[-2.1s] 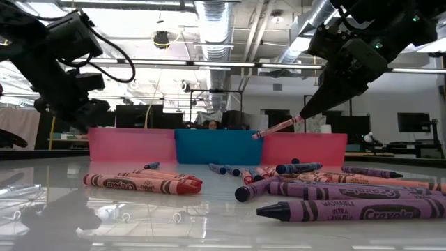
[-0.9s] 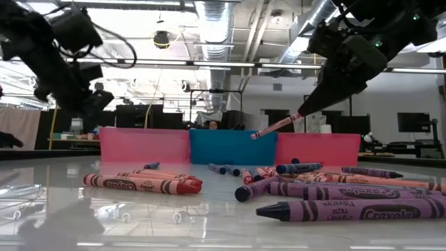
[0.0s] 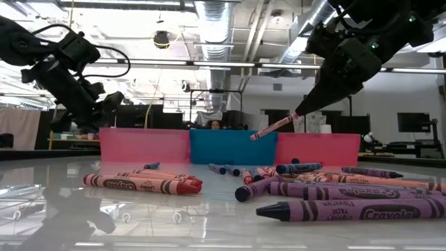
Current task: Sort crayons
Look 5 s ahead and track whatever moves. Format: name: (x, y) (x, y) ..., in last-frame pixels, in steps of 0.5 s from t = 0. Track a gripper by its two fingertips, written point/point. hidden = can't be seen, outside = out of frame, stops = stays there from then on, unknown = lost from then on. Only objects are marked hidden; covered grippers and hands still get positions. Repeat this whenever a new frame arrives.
light pink bin: (145, 146) (145, 146) (151, 144) stops
blue bin: (233, 147) (233, 147) (239, 147) stops
pink crayon: (276, 125) (275, 124) (275, 125) (268, 114) (252, 82) (236, 87) (166, 116) (164, 152) (164, 160) stops
robot's left gripper: (109, 133)/(109, 133) (118, 139)/(118, 139) (126, 135)/(126, 135) (128, 137)/(128, 137) (127, 134)/(127, 134) (140, 99)/(140, 99) (137, 54)/(137, 54) (111, 53)/(111, 53) (111, 65)/(111, 65) (120, 55)/(120, 55) (118, 52)/(118, 52)
robot's right gripper: (298, 111)/(298, 111) (296, 110)/(296, 110) (297, 110)/(297, 110) (294, 106)/(294, 106) (276, 71)/(276, 71) (255, 79)/(255, 79) (182, 103)/(182, 103) (180, 112)/(181, 112) (192, 96)/(194, 94) (307, 112)/(308, 110) (276, 132)/(277, 130)

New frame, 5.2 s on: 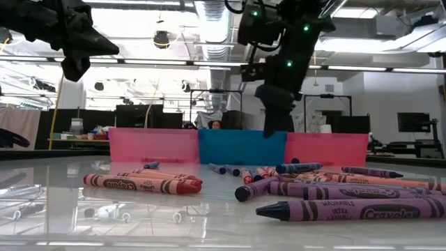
purple crayon: (372, 172) (372, 172) (372, 172) (373, 172) (375, 172) (377, 172) (375, 172) (373, 172) (300, 123) (243, 97) hidden
robot's left gripper: (117, 52)/(117, 52) (118, 58)/(118, 58) (120, 50)/(120, 50) (115, 56)/(115, 56) (114, 68)/(114, 68) (116, 63)/(116, 63) stops
robot's right gripper: (267, 136)/(269, 134) (253, 134)/(255, 132) (232, 102)/(233, 102) (346, 115)/(348, 114) (375, 138)/(382, 131) (373, 174)/(387, 171) (371, 177)/(377, 176) (373, 177)/(374, 177) (301, 126)/(301, 126) (230, 89)/(230, 89) (240, 120)/(240, 120)

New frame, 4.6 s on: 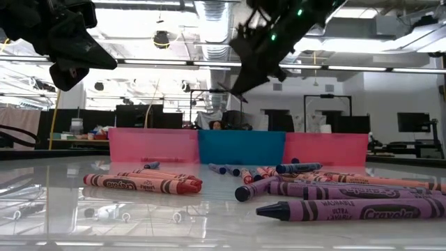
red crayon: (141, 184) (141, 184) (141, 184) (141, 184) (141, 184) (141, 184) (141, 184) (141, 184) (141, 184) (141, 184) (122, 187)
red crayon: (149, 183) (149, 183) (149, 183) (149, 183) (149, 183) (149, 183) (149, 183) (149, 183) (149, 183) (149, 183) (140, 184)
robot's right gripper: (234, 93)/(234, 93) (239, 131)/(239, 131) (243, 144)/(243, 144) (246, 151)/(247, 151) (235, 123)/(239, 124) (226, 92)/(229, 96) (164, 125)/(171, 127) (155, 149)/(163, 151) (156, 159)/(164, 160) (153, 157)/(161, 157) (158, 179)/(165, 178)

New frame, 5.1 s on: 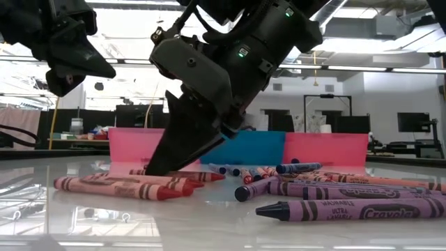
red crayon: (118, 188) (104, 191) stops
red crayon: (151, 181) (159, 178) (167, 177) (171, 176) (167, 176) stops
red crayon: (177, 176) (188, 172) (243, 116) (309, 72) (323, 116) hidden hidden hidden hidden hidden hidden
robot's left gripper: (116, 72)/(116, 72) (116, 74)/(116, 74) (116, 72)/(116, 72) (117, 72)/(117, 72) (117, 72)/(117, 72) (116, 72)/(116, 72) (116, 73)/(116, 73) (123, 43)/(123, 42) (151, 8)/outside (146, 28)/(126, 16) (158, 55)/(135, 52)
robot's right gripper: (162, 181)/(169, 180) (173, 169)/(174, 169) (236, 73)/(236, 73) (305, 70)/(305, 70) (314, 117)/(315, 117) (300, 139)/(300, 139) (303, 159)/(304, 157) (290, 120)/(292, 119) (292, 74)/(294, 76) (296, 64)/(295, 67) (297, 82)/(295, 85)

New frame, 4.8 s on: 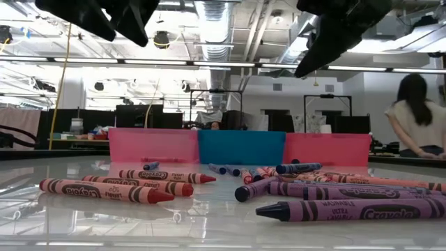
blue crayon: (151, 166) (151, 166) (151, 166) (159, 155) (166, 145) (174, 134) (184, 86) (194, 38) (200, 10) (202, 12) (205, 9)
robot's left gripper: (148, 45)/(122, 41) (168, 64)/(147, 64) (167, 123)/(143, 129) (156, 170)/(132, 175) (147, 173)/(145, 174) (181, 131)/(181, 131) (204, 48)/(204, 48) (207, 1)/(207, 1) outside outside outside
robot's right gripper: (298, 70)/(296, 73) (297, 102)/(295, 103) (295, 116)/(293, 116) (295, 116)/(293, 117) (294, 115)/(292, 116) (279, 92)/(279, 93) (276, 12)/(276, 18) outside outside outside outside

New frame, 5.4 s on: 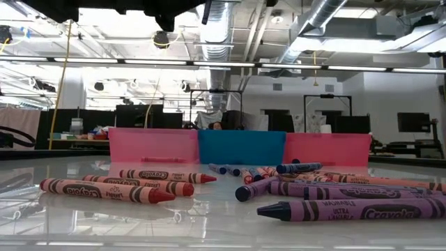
blue crayon: (208, 7) (208, 8) (209, 8) (209, 9) (221, 20) (261, 55) (282, 103) hidden hidden hidden hidden
robot's left gripper: outside outside outside outside (209, 25)/(210, 21) (199, 58)/(203, 53) (196, 65)/(200, 60) (196, 66)/(200, 60) (195, 69)/(199, 64) (191, 70)/(185, 66) (203, 48)/(194, 45)
robot's right gripper: outside outside outside outside outside (258, 44)/(259, 44) (282, 103)/(282, 103) (295, 135)/(296, 135) (295, 142)/(300, 141) (279, 94)/(285, 95) (275, 32)/(280, 38)

